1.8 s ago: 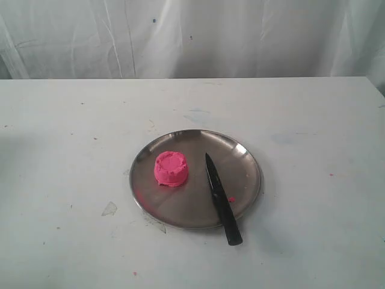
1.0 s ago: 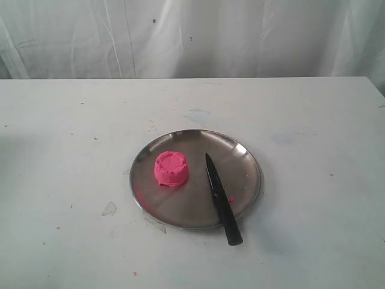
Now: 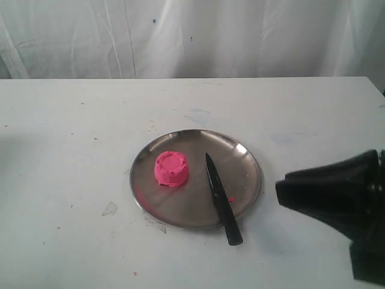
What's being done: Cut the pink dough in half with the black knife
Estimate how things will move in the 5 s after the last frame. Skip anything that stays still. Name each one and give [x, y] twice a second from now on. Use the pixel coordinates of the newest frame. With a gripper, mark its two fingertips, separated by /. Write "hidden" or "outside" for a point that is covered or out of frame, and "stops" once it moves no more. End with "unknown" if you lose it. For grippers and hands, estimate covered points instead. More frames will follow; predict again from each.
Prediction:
black knife: [221, 200] [221, 200] [221, 200] [221, 200] [221, 201] [220, 202] [219, 202] [219, 202] [226, 190] [231, 164] [218, 168]
robot's right gripper: [279, 198]/[287, 190] [241, 147]/[247, 146] [236, 178]/[250, 178] [220, 204]/[235, 202] [214, 209]/[228, 207] [217, 213]/[232, 211] [210, 215]/[225, 214] [214, 216]/[220, 217] [215, 210]/[221, 210] [230, 175]/[236, 174] [218, 184]/[224, 179]

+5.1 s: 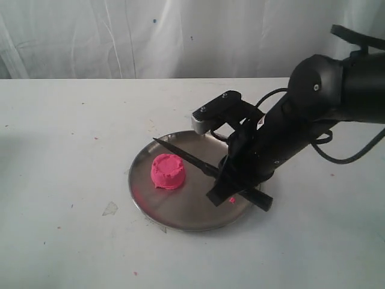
black knife: [214, 173] [211, 178] [205, 178] [191, 164] [188, 161] [189, 169] [191, 174] [191, 174] [192, 176] [193, 176] [194, 168]
robot's left gripper: outside outside outside outside outside outside outside outside [49, 187]/[52, 188] [136, 90]/[137, 89] [124, 92]/[124, 91]
robot's right gripper: [219, 188]/[225, 182] [214, 194]/[220, 188] [208, 194]/[214, 188] [193, 177]/[199, 171] [193, 177]/[199, 171] [195, 185]/[202, 179] [197, 190]/[203, 184] [197, 190]/[203, 184] [198, 193]/[204, 187] [199, 197]/[206, 191] [200, 183]/[206, 176]

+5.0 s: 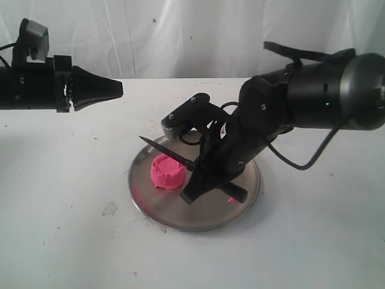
black knife: [194, 168] [193, 170] [191, 170] [192, 171] [191, 172] [192, 172] [192, 172] [193, 175] stops
robot's left gripper: [124, 92]/[124, 91] [142, 119]/[143, 118] [149, 121]/[150, 120] [157, 133]/[158, 132] [157, 137]/[158, 136] [161, 150]/[162, 149] [166, 139]/[167, 139] [166, 144]/[167, 143] [167, 149]/[168, 148] stops
robot's right gripper: [200, 183]/[206, 176] [200, 185]/[205, 179] [198, 183]/[203, 177] [198, 184]/[203, 178] [198, 186]/[203, 180] [198, 186]/[203, 180] [197, 187]/[203, 182] [199, 197]/[205, 191] [200, 195]/[205, 189] stops

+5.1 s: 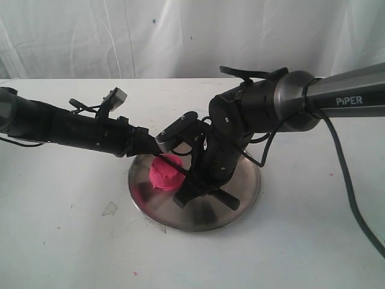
robot's left gripper: [165, 150]/[166, 149] [162, 153]/[163, 152] [159, 154]/[160, 154] [150, 140]/[151, 140] [150, 143]/[152, 143] [149, 146]/[150, 146] [153, 147]/[154, 147] [157, 147]/[158, 147] [161, 155]/[162, 155] [151, 146]/[152, 147] [152, 154]/[153, 154]
robot's right gripper: [200, 192]/[206, 186] [199, 195]/[205, 190] [196, 187]/[202, 181] [195, 186]/[201, 180] [195, 186]/[201, 180] [195, 185]/[201, 180] [194, 185]/[200, 179] [195, 185]/[201, 180] [195, 186]/[201, 181] stops

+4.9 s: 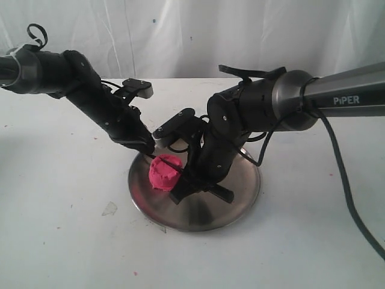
black knife: [190, 176] [191, 176] [192, 178] [193, 180] [193, 181] [192, 181] [191, 181] [190, 175] [192, 176] [193, 180] [197, 183]
robot's left gripper: [151, 151]/[153, 152] [153, 153]/[154, 154] [153, 153]/[154, 153] [157, 157]/[158, 157] [156, 158]/[158, 158] [156, 158]/[157, 159] [156, 158]/[157, 158] [156, 157]/[157, 157] [156, 159]/[157, 160] [154, 150]/[156, 151] [154, 150]/[156, 150]
robot's right gripper: [195, 189]/[200, 183] [194, 191]/[200, 186] [194, 193]/[200, 187] [196, 195]/[202, 189] [196, 196]/[202, 191] [196, 198]/[202, 193] [196, 199]/[201, 193] [193, 190]/[199, 185] [196, 199]/[201, 193] [196, 199]/[201, 193] [203, 198]/[208, 192]

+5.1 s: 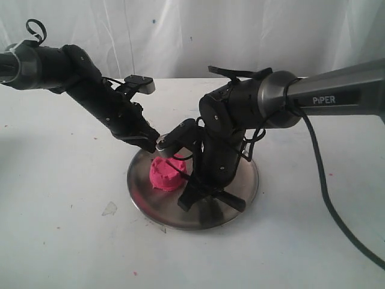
black knife: [199, 183] [213, 190] [225, 195] [240, 199] [250, 202] [251, 202] [246, 195] [244, 189] [227, 199] [226, 196] [234, 185]
pink dough: [168, 173] [168, 173] [168, 173] [174, 177] [177, 178] [177, 178] [178, 177] [181, 173] [178, 176] stops
round metal plate: [193, 179] [193, 179] [194, 180] [200, 185] [203, 187] stops
robot's left gripper: [154, 150]/[156, 150] [154, 150]/[156, 150] [154, 150]/[156, 150] [154, 150]/[156, 150] [154, 150]/[156, 150] [154, 150]/[156, 150] [155, 149]/[156, 150] [155, 149]/[156, 150] [155, 149]/[156, 150] [155, 148]/[156, 148] [148, 117]/[150, 117]
robot's right gripper: [206, 198]/[211, 192] [223, 208]/[228, 201] [236, 213]/[240, 206] [247, 218]/[251, 211] [262, 221]/[265, 213] [264, 220]/[267, 212] [257, 212]/[261, 205] [257, 206]/[261, 199] [235, 220]/[240, 213] [231, 220]/[236, 213] [242, 205]/[246, 198]

